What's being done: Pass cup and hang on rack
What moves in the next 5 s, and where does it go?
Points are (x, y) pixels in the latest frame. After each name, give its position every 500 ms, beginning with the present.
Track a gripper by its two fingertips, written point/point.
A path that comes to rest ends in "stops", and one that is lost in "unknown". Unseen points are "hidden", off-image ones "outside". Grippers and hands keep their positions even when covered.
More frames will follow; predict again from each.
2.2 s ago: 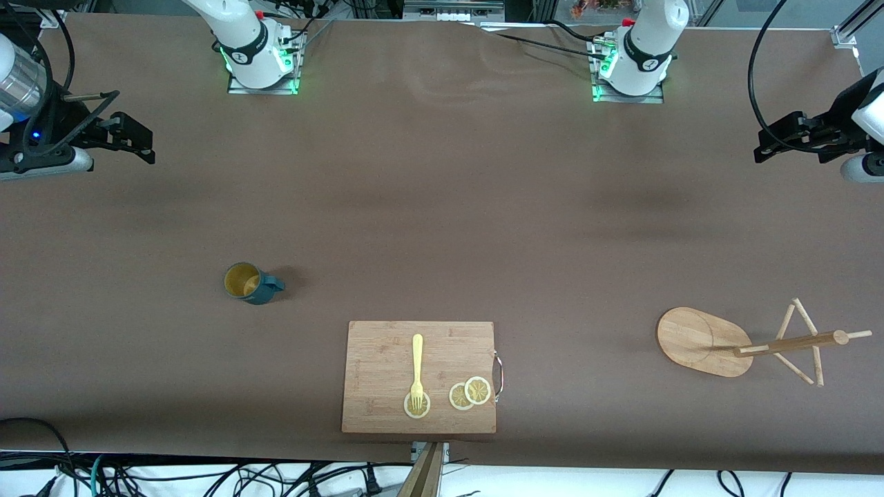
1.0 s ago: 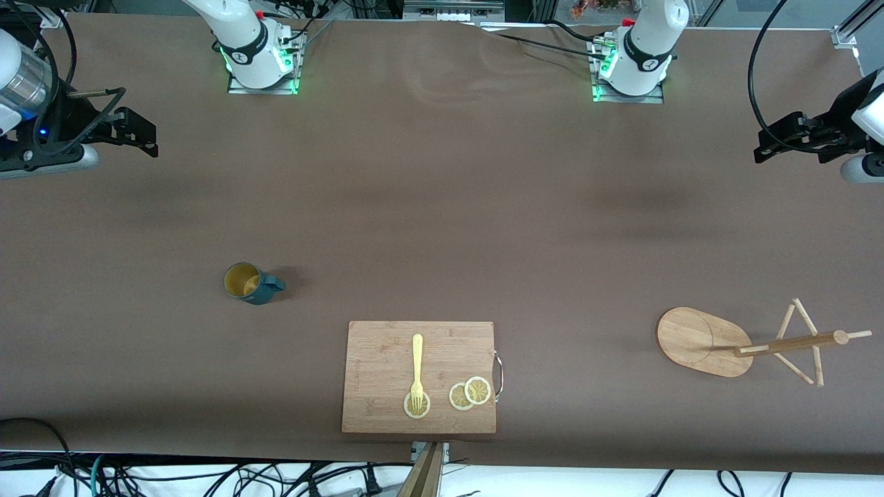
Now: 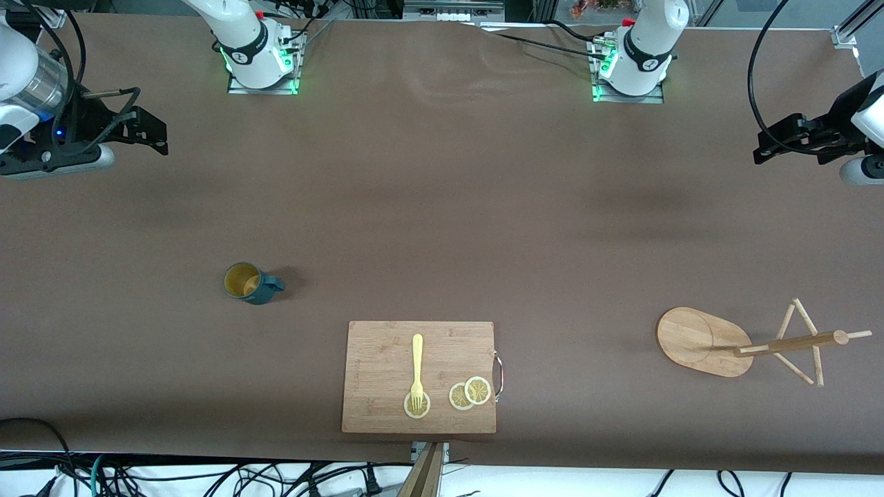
teal mug with yellow interior: (251, 283) (251, 283) (251, 283) (251, 283) (251, 283) (254, 281) (279, 272) (346, 257) (430, 240) (485, 230) (487, 231)
robot's left gripper: (758, 157)/(816, 158) (758, 158)/(817, 158) (759, 159)/(817, 158) (758, 159)/(816, 159) (762, 160)/(819, 159) (763, 161)/(821, 160) (765, 161)/(822, 160) (764, 162)/(821, 160) (760, 163)/(817, 162) (751, 176)/(805, 176) (734, 174)/(780, 198)
robot's right gripper: (109, 159)/(164, 151) (136, 193)/(186, 186) (178, 258)/(221, 252) (192, 277)/(230, 272) (209, 281)/(239, 277) (230, 280)/(235, 280) (252, 276)/(254, 276) (329, 251)/(331, 251) (438, 223)/(440, 223) (465, 229)/(467, 230) (471, 225)/(474, 226)

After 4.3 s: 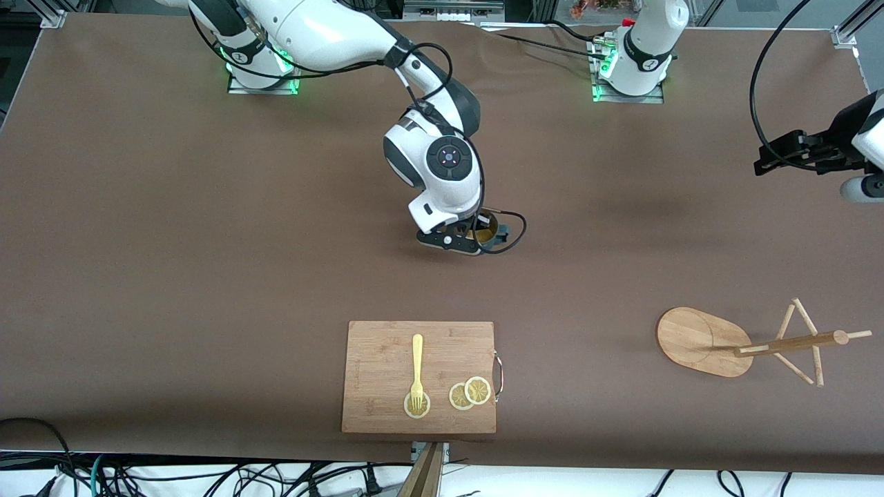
teal mug with yellow interior: (485, 229) (486, 231) (488, 232) (488, 232) (488, 232) (488, 232) (488, 232) (488, 232) (488, 232) (490, 235) (499, 243)
robot's left gripper: (758, 168)/(815, 167) (738, 176)/(789, 192) (705, 191)/(732, 228) (649, 208)/(657, 249) (580, 219)/(580, 258) (545, 217)/(543, 253) (519, 211)/(515, 245) (513, 214)/(512, 248) (504, 215)/(503, 244) (502, 227)/(502, 235) (507, 234)/(507, 242)
robot's right gripper: (461, 227)/(462, 227) (470, 227)/(472, 227) (468, 224)/(478, 226) (446, 229)/(470, 237) (327, 236)/(368, 250) (191, 235)/(239, 244) (136, 186)/(186, 189) (138, 179)/(188, 181) (122, 176)/(173, 177) (126, 177)/(180, 177) (119, 175)/(173, 175)

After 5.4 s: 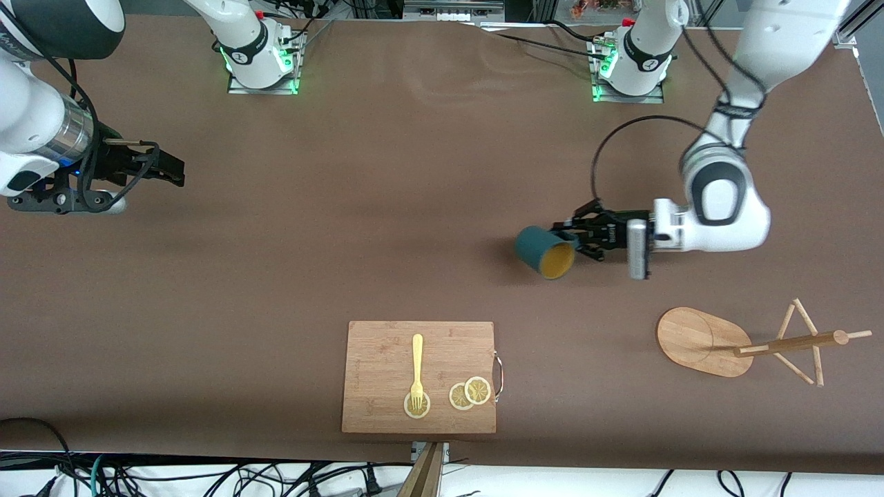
teal mug with yellow interior: (544, 253) (661, 247) (712, 252) (757, 261) (776, 282) (787, 294) (786, 304) stops
robot's left gripper: (551, 227)/(552, 236) (663, 212)/(661, 217) (726, 207)/(720, 210) (763, 225)/(756, 227) (778, 248)/(769, 250) (789, 259)/(779, 261) (784, 269)/(774, 271) (802, 268)/(766, 275) (815, 231)/(778, 243) (839, 197)/(812, 215) (802, 188)/(814, 207)

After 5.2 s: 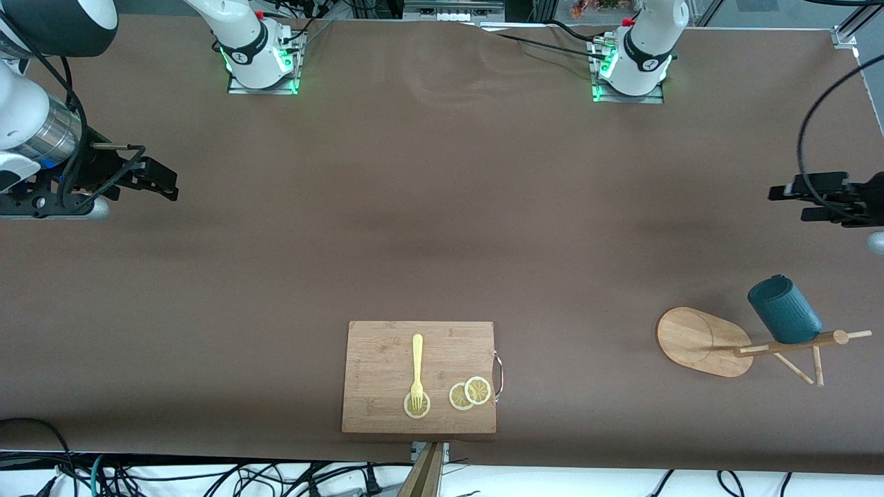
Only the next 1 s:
robot's left gripper: (769, 194)/(800, 214) (757, 209)/(813, 229) (766, 165)/(826, 174)

